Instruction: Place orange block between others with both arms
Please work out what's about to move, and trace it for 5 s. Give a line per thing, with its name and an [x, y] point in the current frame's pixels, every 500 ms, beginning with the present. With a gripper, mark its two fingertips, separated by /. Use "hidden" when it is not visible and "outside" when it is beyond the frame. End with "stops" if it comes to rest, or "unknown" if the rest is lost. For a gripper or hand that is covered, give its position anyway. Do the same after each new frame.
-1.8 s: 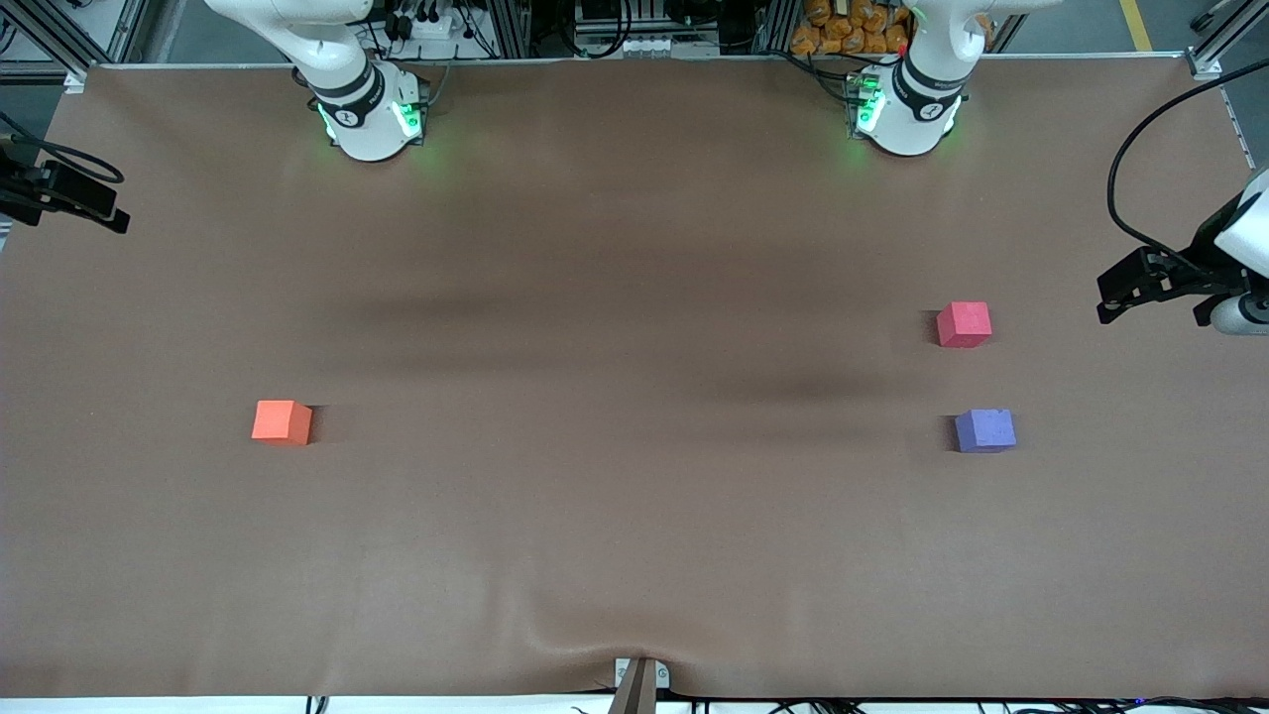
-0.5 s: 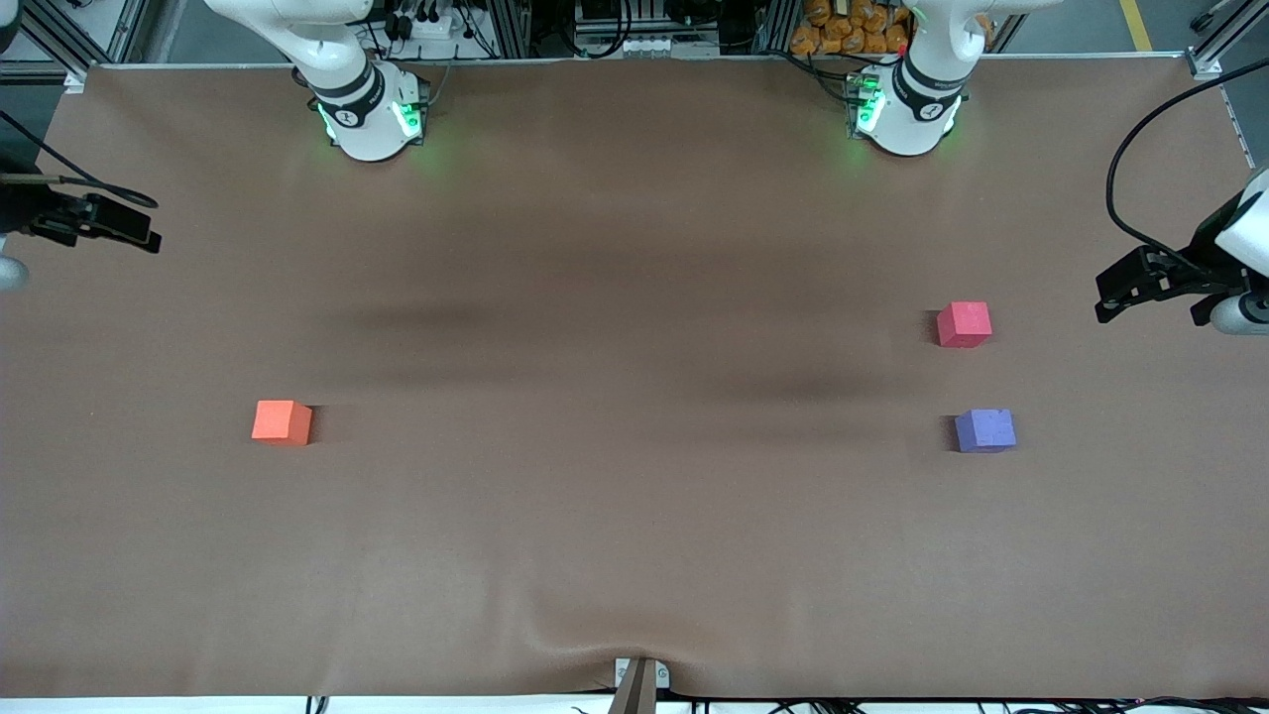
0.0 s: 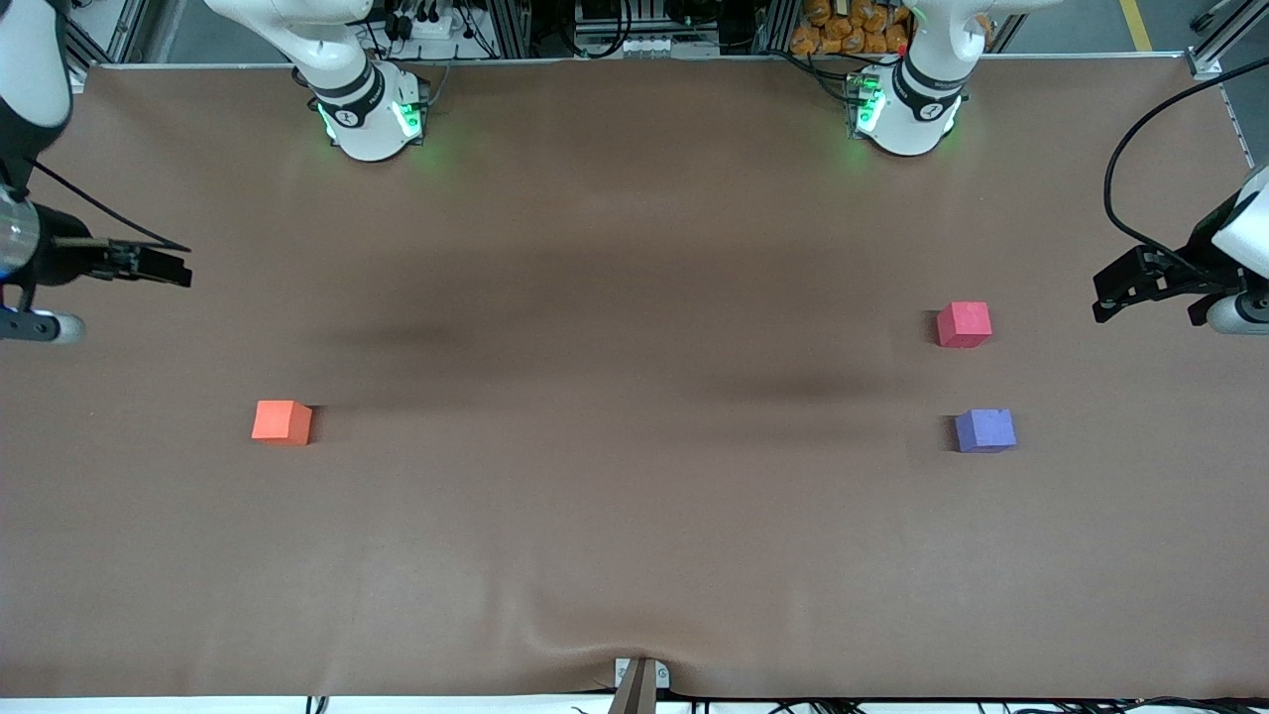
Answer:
orange block: [282, 422] [282, 422] [282, 422] [282, 422] [282, 422] [282, 422] [282, 422] [282, 422] [282, 423] [291, 432] [341, 435]
robot's right gripper: [116, 272]/[187, 278] [164, 313]/[229, 319] [200, 347]/[260, 352] [234, 371]/[288, 374] [240, 395]/[293, 393] [243, 412]/[295, 408] [243, 422]/[294, 416] [252, 425]/[297, 420] [263, 425]/[293, 422] [273, 432]/[305, 426] [324, 436]/[356, 427]

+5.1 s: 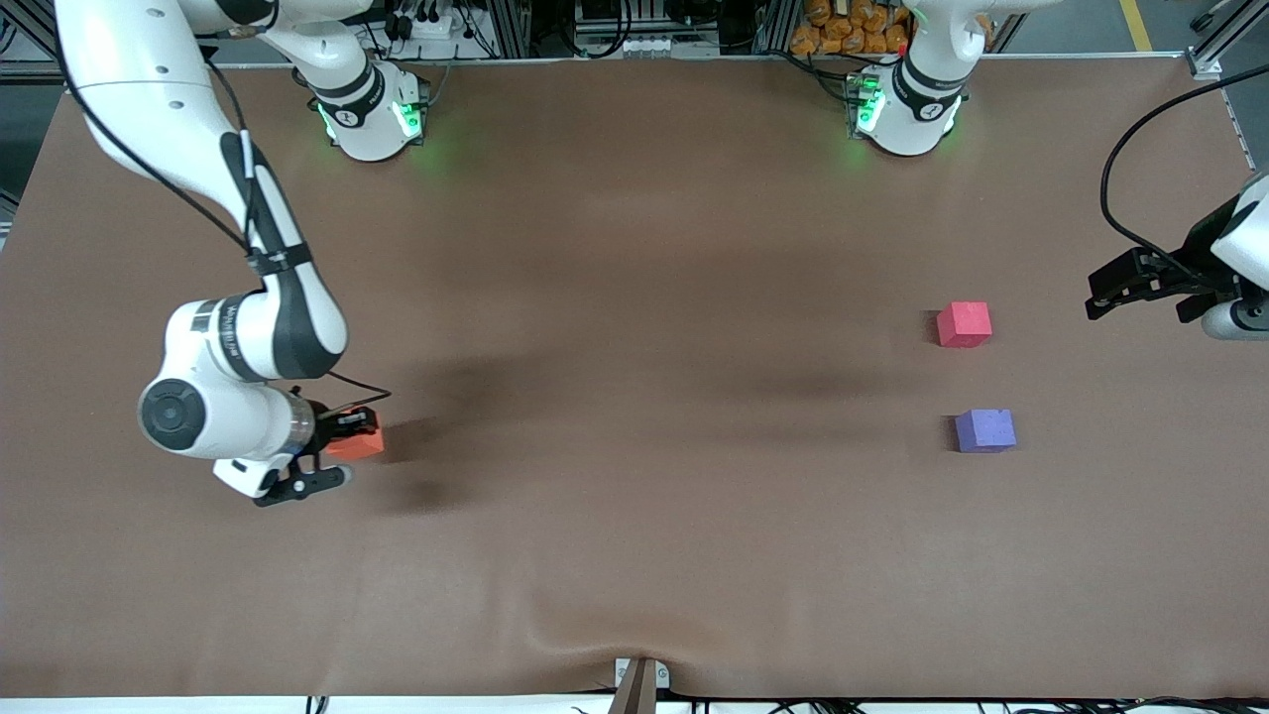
orange block: [355, 436] [437, 419] [505, 401] [565, 381] [618, 366] [647, 358] stops
robot's left gripper: [1093, 313]/[1177, 314] [1087, 314]/[1169, 316] [1088, 315]/[1167, 316] [1087, 312]/[1166, 313] [1084, 314]/[1163, 315] [1083, 315]/[1161, 316] [1079, 318]/[1157, 319] [1079, 318]/[1157, 319] [1079, 318]/[1157, 319] [1070, 317]/[1148, 320] [975, 320]/[1047, 320]
robot's right gripper: [338, 437]/[369, 428] [418, 424]/[451, 415] [483, 398]/[516, 390] [548, 374]/[580, 369] [599, 365]/[631, 360] [633, 356]/[664, 354] [638, 355]/[668, 352] [637, 355]/[667, 353] [627, 361]/[675, 361] [597, 376]/[652, 376] [519, 406]/[577, 401]

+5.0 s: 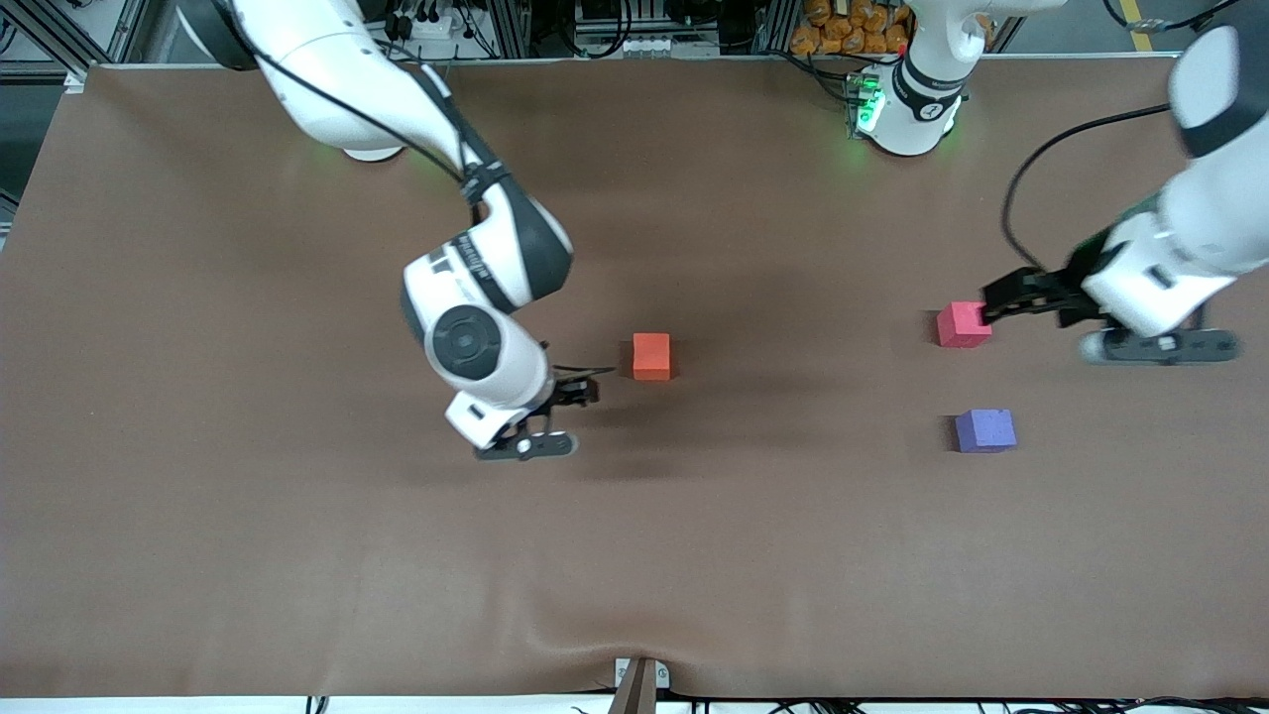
robot's left gripper: [979, 320]/[1052, 320] [840, 336]/[909, 330] [727, 367]/[791, 357] [676, 374]/[736, 363] [667, 380]/[726, 369] [614, 374]/[669, 363] [615, 367]/[668, 358] [626, 361]/[677, 353] [631, 360]/[682, 352] [639, 359]/[673, 354] [658, 371]/[686, 366]
robot's right gripper: [521, 405]/[579, 400] [474, 426]/[533, 420] [471, 428]/[529, 421] [448, 439]/[506, 432] [399, 460]/[458, 450] [379, 465]/[437, 457] [357, 478]/[414, 473] [348, 486]/[407, 479] [325, 484]/[384, 478] [283, 445]/[342, 443] [157, 372]/[222, 370]

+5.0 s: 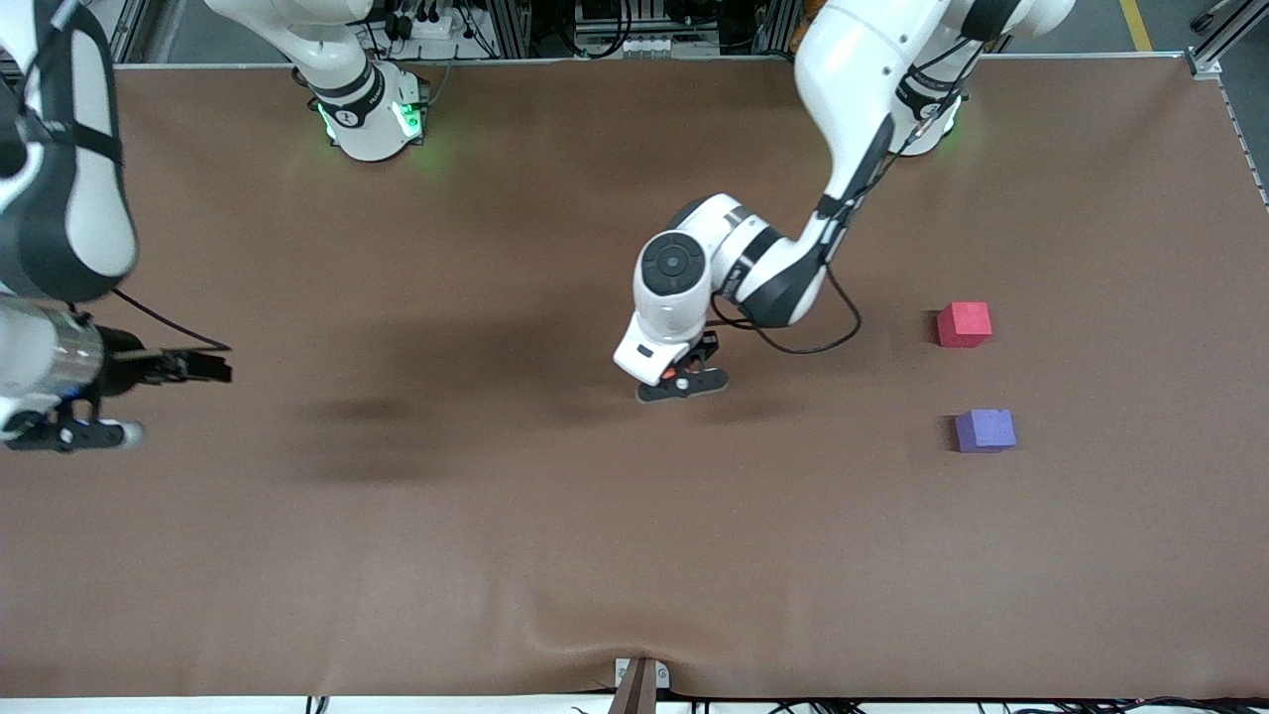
orange block: [664, 367] [793, 411] [908, 404] [992, 384] [1005, 371] [980, 373] stops
robot's left gripper: [656, 370]/[684, 365] [779, 410]/[811, 404] [895, 408]/[926, 402] [995, 380]/[1026, 380] [989, 370]/[1017, 372] [973, 370]/[1001, 372] [964, 376]/[991, 378] [959, 377]/[992, 379] [983, 388]/[1040, 390] [1058, 405]/[1132, 409] [1075, 386]/[1156, 390]
robot's right gripper: [161, 375]/[225, 373] [93, 288]/[165, 286] [81, 258]/[156, 259] [67, 241]/[147, 241] [76, 233]/[158, 230] [44, 224]/[127, 225] [24, 230]/[108, 236] [27, 223]/[111, 230] stops

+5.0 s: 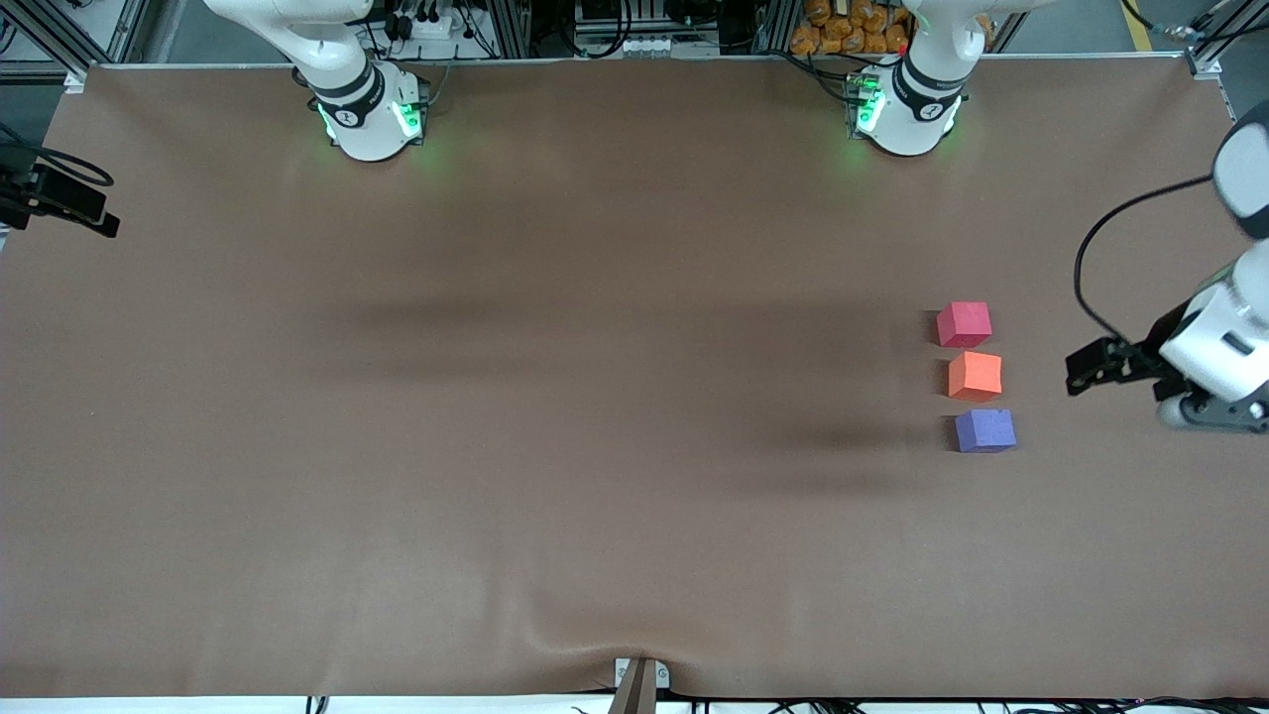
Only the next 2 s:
robot's left gripper: [1074, 388]/[1155, 392] [1060, 329]/[1145, 330] [1097, 307]/[1184, 301] [1105, 260]/[1194, 249] [1101, 266]/[1187, 255]

